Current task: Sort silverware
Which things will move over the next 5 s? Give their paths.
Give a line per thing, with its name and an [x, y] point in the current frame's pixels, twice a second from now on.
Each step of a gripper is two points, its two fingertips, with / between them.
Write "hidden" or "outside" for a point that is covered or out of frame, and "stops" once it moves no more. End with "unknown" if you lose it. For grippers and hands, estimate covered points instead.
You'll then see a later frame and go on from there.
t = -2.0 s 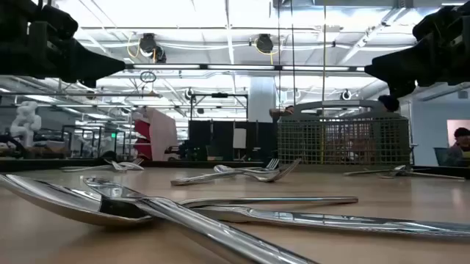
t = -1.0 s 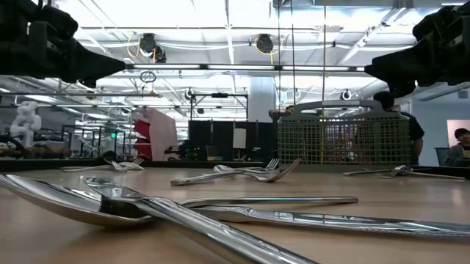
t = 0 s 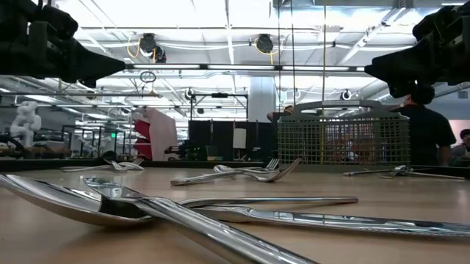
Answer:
robot's left gripper: [125, 67]/[123, 65] [125, 67]/[123, 65] [125, 67]/[123, 66] [125, 67]/[123, 66] [126, 50]/[125, 46] [127, 50]/[126, 46] [127, 52]/[126, 48] [127, 50]/[125, 44] [127, 54]/[125, 42] stops
robot's right gripper: [372, 64]/[366, 70] [369, 64]/[363, 70] [366, 7]/[360, 20] outside outside [293, 10]/[297, 25] [382, 12]/[404, 25] outside outside outside outside

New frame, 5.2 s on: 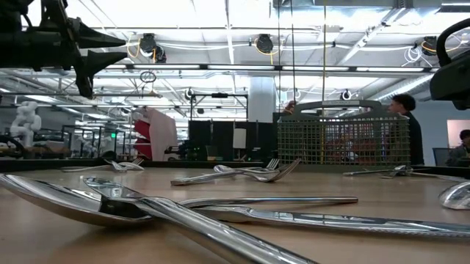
silver table knife: hidden hidden [390, 46] [328, 35] [317, 45] [323, 58] [349, 80] [359, 111] [355, 135] [347, 137] [345, 136]
robot's left gripper: [128, 55]/[125, 43] [128, 55]/[125, 43] [128, 55]/[125, 43] [127, 55]/[125, 43] [128, 61]/[126, 50] [127, 71]/[128, 60] [127, 72]/[128, 61] [127, 72]/[128, 62] [127, 74]/[128, 64] [127, 77]/[128, 67] [127, 79]/[128, 69]
robot's right gripper: outside outside [364, 36]/[366, 37] [321, 39]/[323, 40] [310, 57]/[311, 57] [323, 60]/[324, 60] [348, 78]/[349, 78] [361, 105]/[363, 105] [349, 105]/[361, 106] [315, 70]/[323, 76] [326, 89]/[327, 95]

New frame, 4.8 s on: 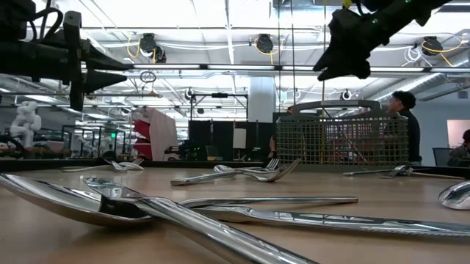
silver table knife: [378, 172] [378, 172] [378, 172] [378, 172] [379, 173] [374, 154] [343, 98] [327, 60] [347, 61] [375, 79] [374, 83]
robot's right gripper: [314, 72]/[318, 81] [346, 124]/[345, 126] [367, 157]/[363, 154] [379, 169]/[373, 166] [387, 181]/[383, 180] [375, 160]/[375, 159] [327, 92]/[327, 92] [310, 50]/[311, 51] [339, 59]/[340, 59] [363, 84]/[365, 85] [352, 85]/[353, 85]

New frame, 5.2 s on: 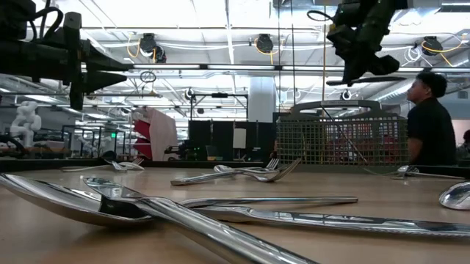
silver table knife: [366, 81] [349, 77] [332, 73] [324, 76] [327, 87] [336, 92] [352, 96] [366, 126] [364, 129] [358, 133] [358, 133]
robot's right gripper: [346, 84]/[347, 85] [318, 58]/[318, 59] [319, 53]/[319, 55] [318, 84]/[318, 85] [333, 93]/[333, 94] [342, 101]/[342, 102] [359, 105]/[357, 108] [357, 98]/[351, 104] [338, 56]/[333, 63] [291, 7]/[292, 17] outside/[236, 6]

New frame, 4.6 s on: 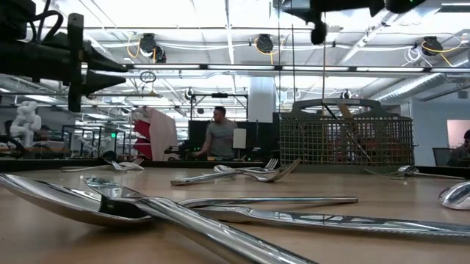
silver table knife: [204, 225] [204, 225] [204, 225] [204, 225] [204, 225] [204, 225] [204, 225] [204, 225] [213, 227] [214, 145] [197, 18]
large silver spoon: [162, 204] [162, 204] [162, 204] [162, 204] [162, 204] [162, 204] [162, 204] [162, 204] [153, 205] [140, 208] [138, 208]
robot's left gripper: [126, 80]/[128, 71] [128, 77]/[128, 68] [127, 73]/[125, 63] [126, 72]/[123, 62] [125, 72]/[121, 61] stops
robot's right gripper: outside/[281, 9] outside/[224, 2] outside outside outside [78, 16]/[124, 50] [133, 158]/[189, 170] [133, 216]/[191, 215] [180, 259]/[196, 254] [161, 228]/[168, 227] outside

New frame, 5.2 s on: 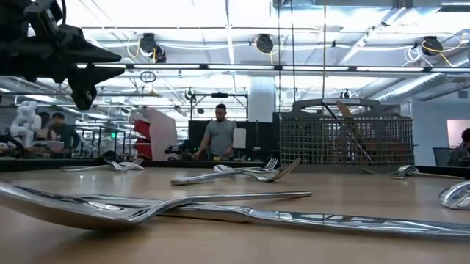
silver table knife: hidden hidden [346, 48] [374, 82] [380, 98] [377, 124] [374, 131] stops
robot's left gripper: [123, 73]/[119, 61] [123, 73]/[120, 62] [124, 73]/[120, 62] [128, 77]/[128, 68] [128, 86]/[130, 77] [128, 86]/[130, 77] [128, 86]/[130, 77] [129, 68]/[130, 59] [131, 64]/[131, 54] [131, 70]/[129, 61] [119, 60]/[116, 50]
robot's right gripper: outside outside [348, 50]/[348, 50] [374, 80]/[374, 80] [380, 94]/[380, 94] [368, 116]/[371, 116] [360, 114]/[373, 113] [342, 83]/[354, 83] [287, 47]/[295, 51] [191, 24]/[199, 34] outside/[145, 6]

